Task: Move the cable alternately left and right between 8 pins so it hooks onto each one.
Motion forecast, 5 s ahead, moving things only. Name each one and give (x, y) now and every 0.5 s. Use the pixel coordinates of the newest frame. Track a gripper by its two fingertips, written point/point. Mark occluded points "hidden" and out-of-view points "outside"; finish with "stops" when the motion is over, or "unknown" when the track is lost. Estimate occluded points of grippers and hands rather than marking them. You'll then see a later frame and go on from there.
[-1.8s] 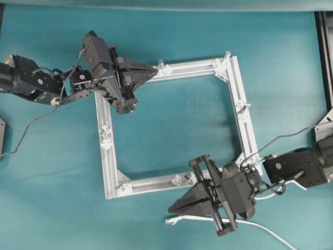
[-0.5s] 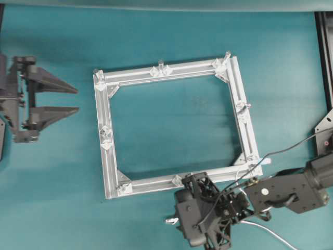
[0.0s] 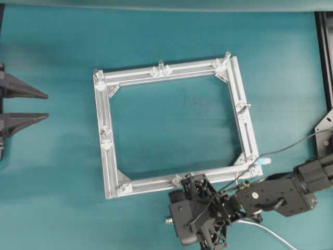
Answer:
white cable: (271, 214) (271, 214) (273, 214) (278, 211) (277, 202) (268, 194) (260, 192) (253, 193) (247, 193) (237, 194) (229, 192)
robot's left gripper: (47, 89)/(48, 119) (39, 94)/(39, 123) stops
robot's right gripper: (183, 235)/(176, 212) (183, 230)/(179, 218) (184, 226)/(182, 219) (214, 216)/(213, 209) (210, 164)/(212, 159) (179, 143)/(182, 138) (155, 143)/(158, 138) (148, 182)/(150, 176) (147, 201)/(149, 195) (136, 214)/(137, 208) (106, 220)/(107, 213)

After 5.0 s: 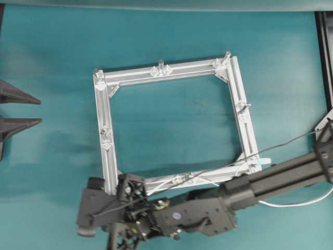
white cable: (229, 192) (221, 187) (220, 186) (219, 184) (212, 180) (204, 175) (195, 172) (186, 171) (178, 171) (174, 168) (171, 164)
robot's right gripper: (106, 220)/(107, 213) (87, 196)/(90, 189) (91, 171)/(94, 165) (116, 153)/(120, 149) (134, 131)/(138, 127) (125, 105)/(129, 101) (94, 96)/(98, 91) (74, 96)/(78, 91) (69, 72)/(73, 67) (79, 55)/(83, 51) (88, 48)/(93, 45)

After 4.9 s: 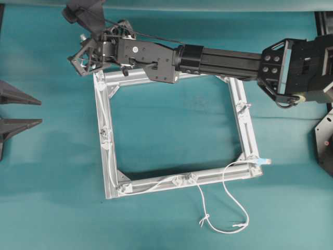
white cable: (172, 165) (169, 163) (166, 161) (163, 161) (160, 158) (157, 153) (155, 148) (154, 142) (155, 133) (156, 127) (158, 124)
robot's left gripper: (39, 97)/(40, 125) (39, 97)/(40, 125) (35, 95)/(36, 124) (32, 94)/(32, 124) stops
robot's right gripper: (86, 46)/(91, 43) (93, 59)/(97, 56) (116, 68)/(121, 65) (117, 98)/(121, 95) (125, 109)/(129, 105) (144, 113)/(148, 109) (173, 113)/(177, 109) (194, 89)/(198, 85) (225, 74)/(229, 70) (236, 58)/(240, 54) (256, 51)/(260, 46)

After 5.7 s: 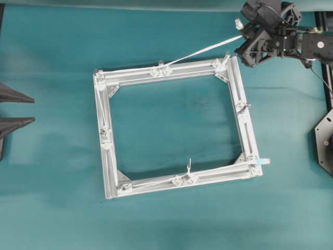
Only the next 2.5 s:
robot's right gripper: (248, 30)/(252, 26) (249, 45)/(253, 41) (249, 57)/(254, 56) (240, 63)/(245, 64) (234, 73)/(239, 73) (229, 74)/(250, 76)

